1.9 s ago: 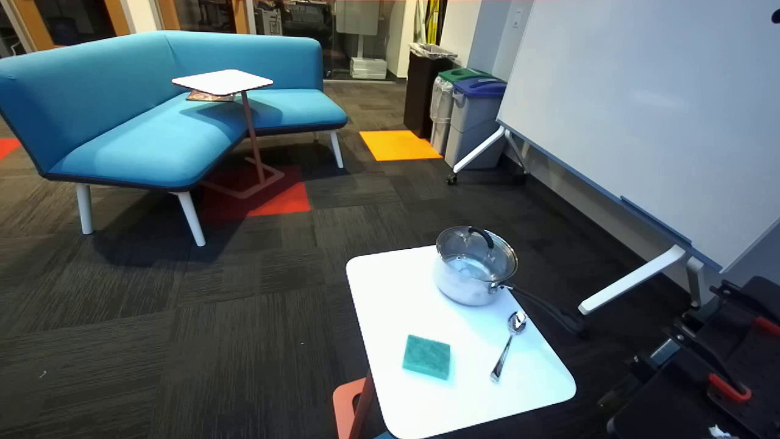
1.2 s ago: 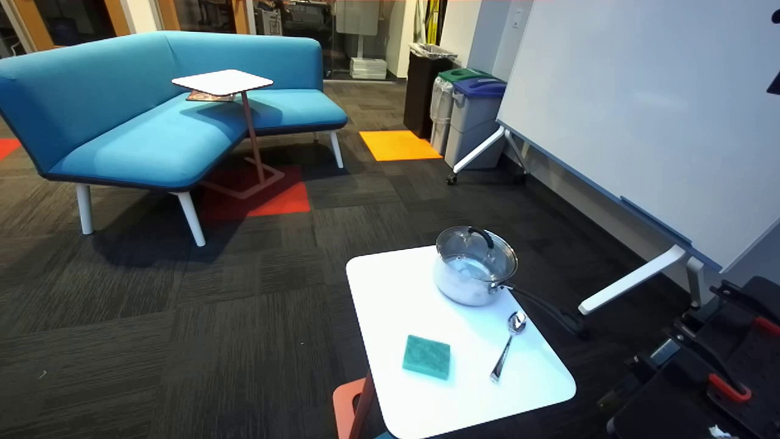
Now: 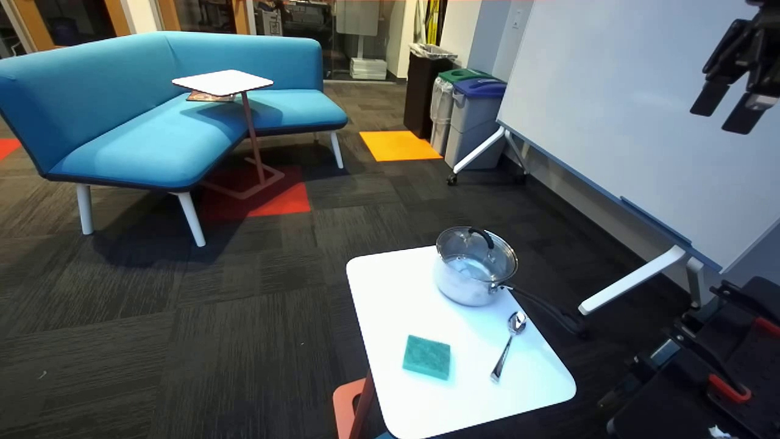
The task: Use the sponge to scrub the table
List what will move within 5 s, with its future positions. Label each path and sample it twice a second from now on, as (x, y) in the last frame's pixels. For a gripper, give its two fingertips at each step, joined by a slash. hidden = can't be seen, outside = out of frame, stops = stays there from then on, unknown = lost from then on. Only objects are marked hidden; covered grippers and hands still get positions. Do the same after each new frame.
green sponge: (427, 357) (427, 357) (427, 357) (427, 357) (427, 357) (427, 357) (427, 357) (427, 357) (426, 357) (417, 347) (402, 321)
gripper: (698, 113)/(730, 129) (627, 140)/(656, 171) (536, 247)/(563, 292) (461, 296)/(474, 337) (448, 302)/(459, 342) (444, 314)/(456, 355) (435, 321)/(445, 360) (427, 332)/(436, 368) (422, 346)/(426, 360) (419, 347)/(419, 349) (399, 311)/(399, 312)

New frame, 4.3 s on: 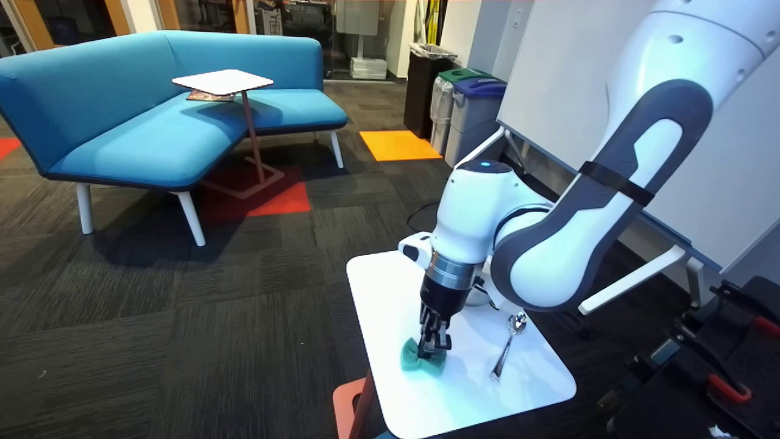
green sponge: (423, 357) (405, 326) (398, 313) (391, 300) (393, 310) (408, 339) (421, 358) (422, 355) (417, 340) (411, 325) (396, 297)
gripper: (422, 351)/(423, 354) (405, 323)/(405, 325) (391, 292)/(391, 293) (389, 293)/(388, 295) (394, 307)/(393, 309) (408, 336)/(408, 337) (425, 359)/(424, 360) (425, 360)/(425, 361) (424, 357)/(423, 359) (412, 327)/(412, 329) (397, 290)/(397, 291)

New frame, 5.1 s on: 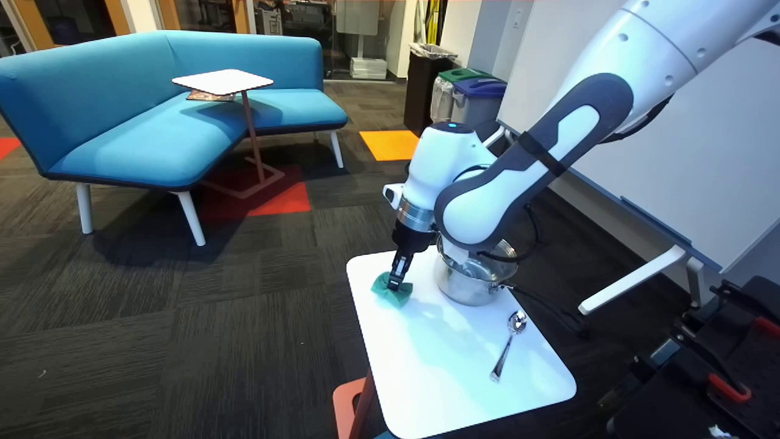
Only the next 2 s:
green sponge: (392, 289) (408, 314) (424, 338) (440, 362) (454, 371)
gripper: (393, 286)/(393, 287) (391, 296)/(391, 297) (402, 319)/(401, 321) (440, 358)/(440, 360) (458, 371)/(458, 373)

